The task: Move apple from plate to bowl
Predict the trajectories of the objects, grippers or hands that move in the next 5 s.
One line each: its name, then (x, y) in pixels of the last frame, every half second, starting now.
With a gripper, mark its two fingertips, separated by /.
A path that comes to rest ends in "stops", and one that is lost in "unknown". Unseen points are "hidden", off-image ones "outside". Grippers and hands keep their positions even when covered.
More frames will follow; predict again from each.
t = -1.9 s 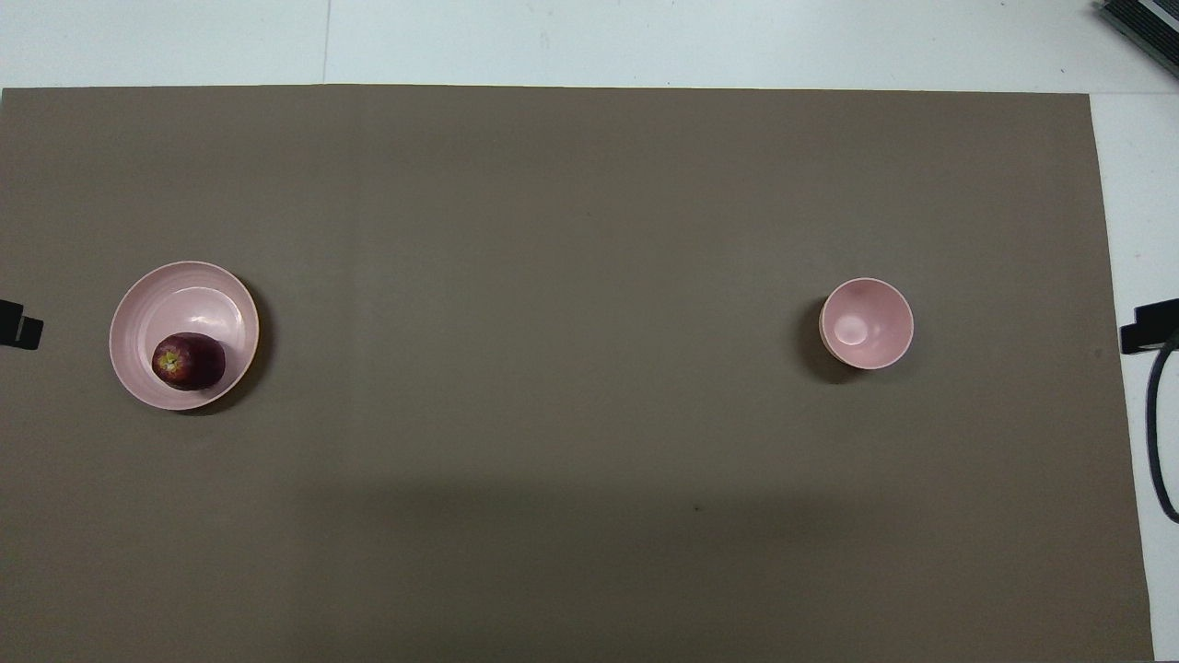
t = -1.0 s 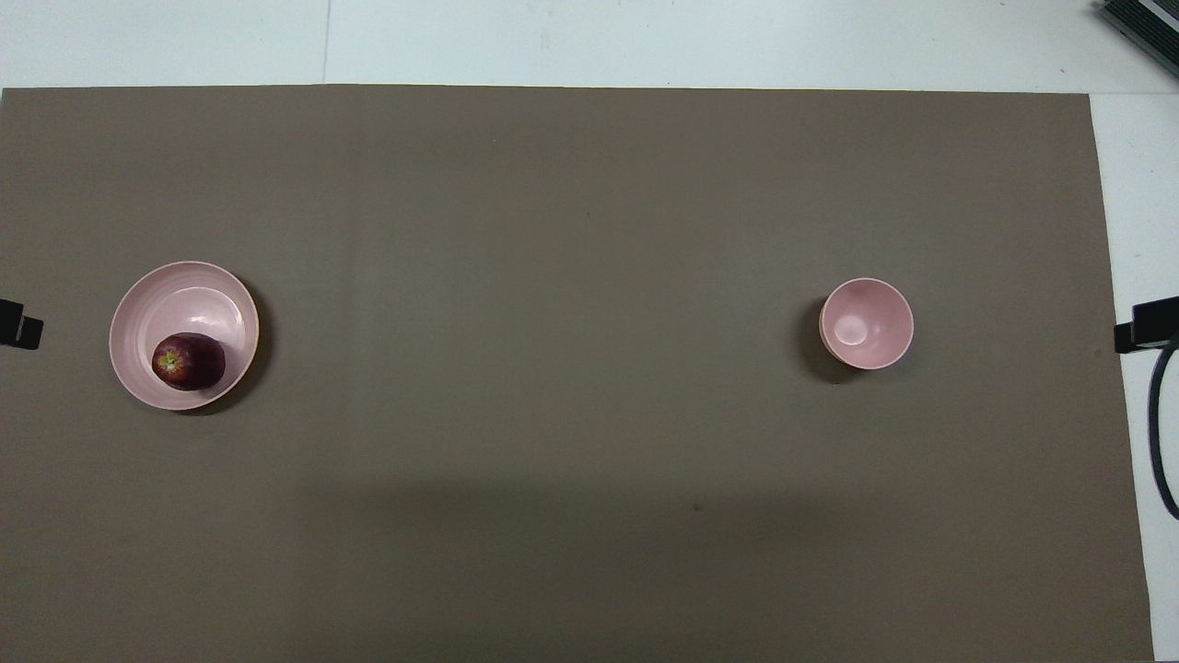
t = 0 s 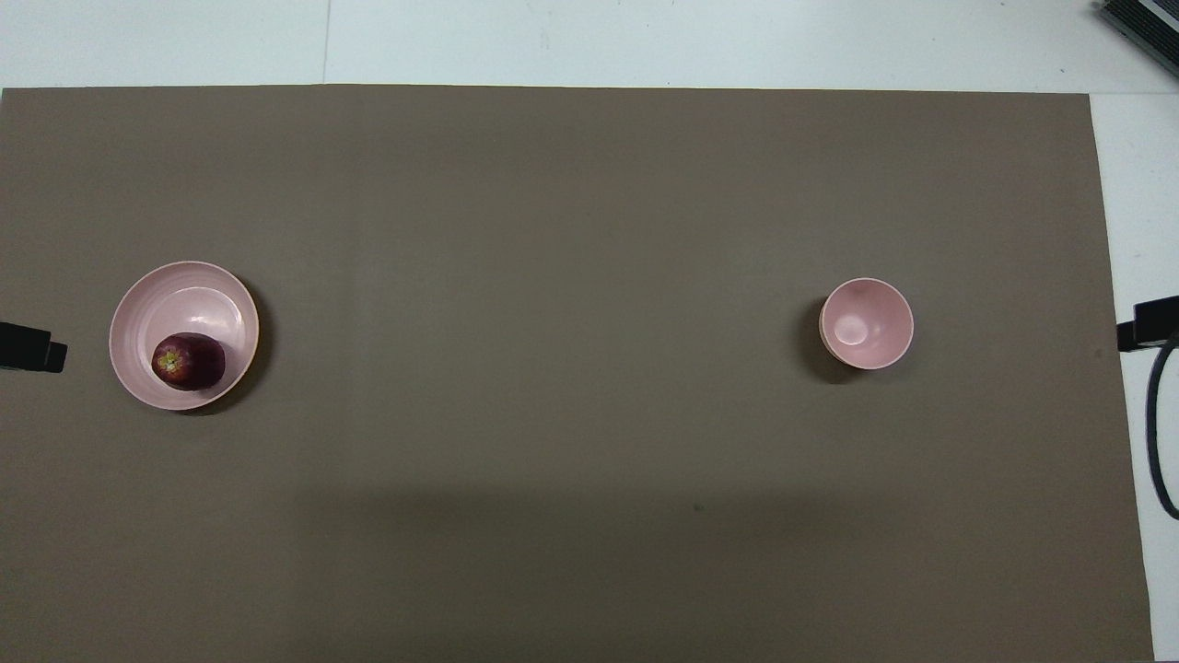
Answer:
dark red apple: (188, 361) (188, 361) (188, 361) (188, 361) (188, 361) (188, 361) (183, 358) (185, 365) (320, 371) (475, 375) (591, 358)
robot's left gripper: (48, 358)/outside (93, 376)/outside (140, 357)/(51, 349) (171, 352)/(92, 347) (202, 352)/(130, 349) (209, 357)/(150, 354) (200, 351)/(150, 349) (195, 361)/(140, 356) (339, 365)/(289, 365) (496, 370)/(447, 380) (613, 342)/(561, 361)
robot's right gripper: outside/(1130, 338) outside/(1168, 339) outside/(1120, 347) outside/(1084, 353) outside/(1084, 350) outside/(1079, 329) outside/(1077, 331) (1174, 336)/(1064, 333) (1070, 373)/(982, 331) (981, 399)/(916, 324) (897, 406)/(850, 315)

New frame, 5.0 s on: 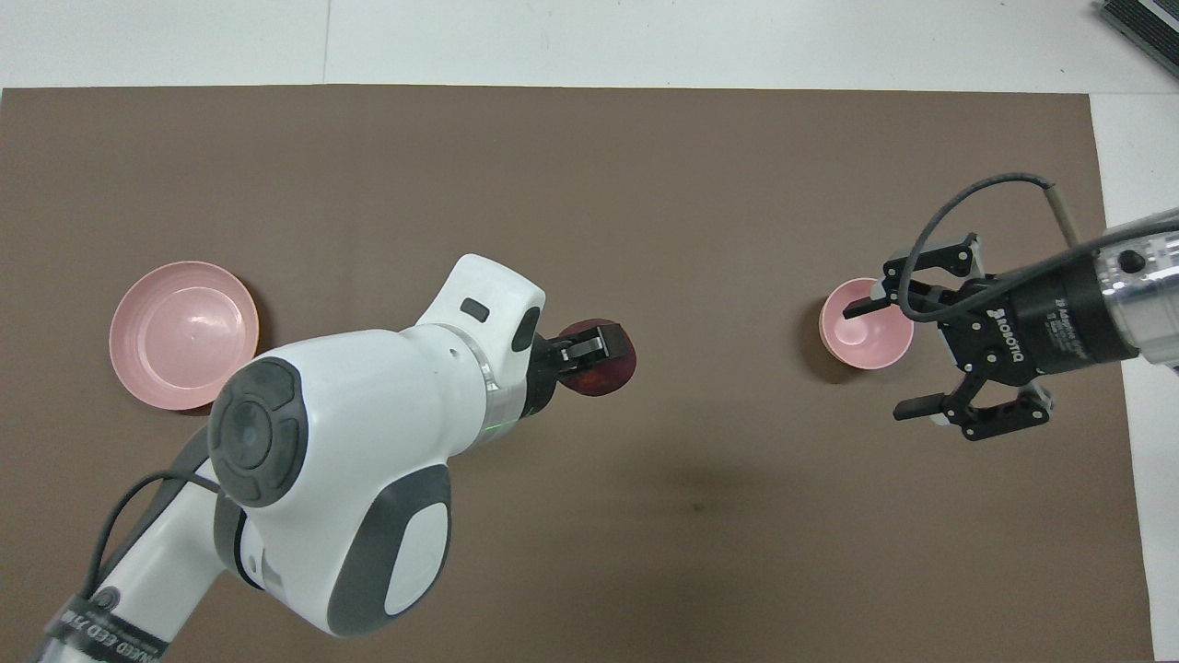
dark red apple: (597, 357) (701, 343) (750, 346) (772, 347) (785, 352) (788, 356) (789, 359) (803, 364) (840, 389) (882, 324) (875, 298)
robot's left gripper: (618, 340)/(565, 359) (720, 323)/(664, 349) (777, 333)/(717, 359) (802, 326)/(739, 352) (809, 332)/(745, 358) (810, 332)/(747, 358) (808, 315)/(720, 354) (715, 302)/(637, 343) (592, 303)/(520, 334) (440, 289)/(370, 310) (347, 273)/(264, 282)
robot's right gripper: (892, 406)/(846, 315) (820, 388)/(787, 296) (787, 375)/(761, 281) (778, 399)/(746, 306) (772, 393)/(745, 318) (774, 393)/(746, 318) (777, 396)/(748, 322) (794, 398)/(764, 327) (847, 404)/(802, 361) (902, 314)/(843, 309) (895, 277)/(840, 285)

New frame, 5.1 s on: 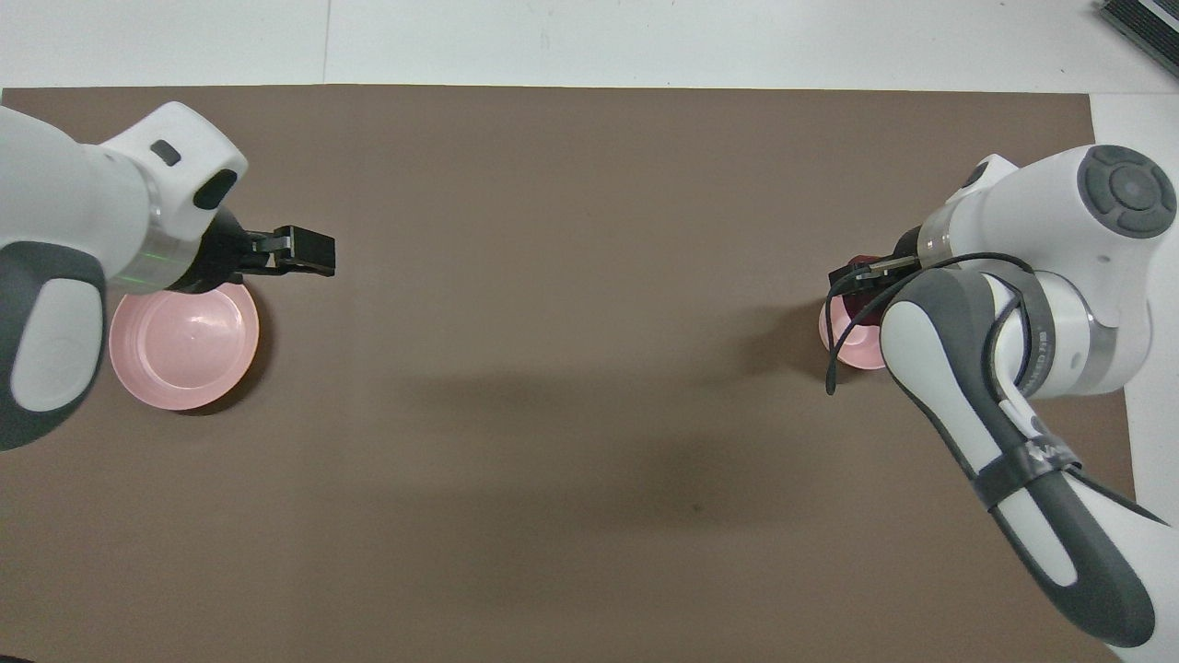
dark red apple: (873, 293) (868, 313) (866, 321) (864, 324) stops
robot's left gripper: (318, 261)/(231, 269) (154, 258)/(44, 258) (71, 305)/outside (48, 349)/outside (35, 364)/outside stops
robot's right gripper: (894, 280)/(839, 288) (884, 302)/(832, 311) (887, 311)/(837, 322) (886, 316)/(837, 327) (883, 319)/(835, 330) (883, 320)/(834, 332) (891, 318)/(833, 331) (919, 286)/(854, 300) (1046, 276)/(960, 281) outside/(1079, 320) outside/(1134, 371)

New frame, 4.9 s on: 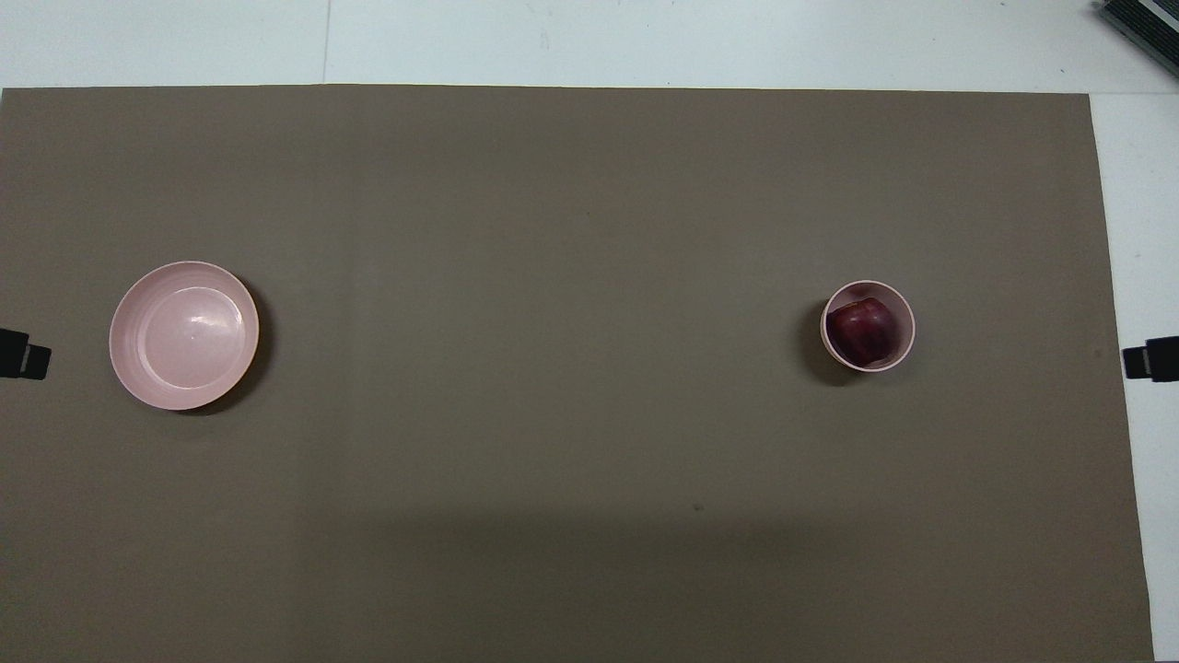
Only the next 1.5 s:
robot's right gripper: outside/(1136, 362) outside/(1154, 378) outside/(1147, 371) outside/(1132, 362)

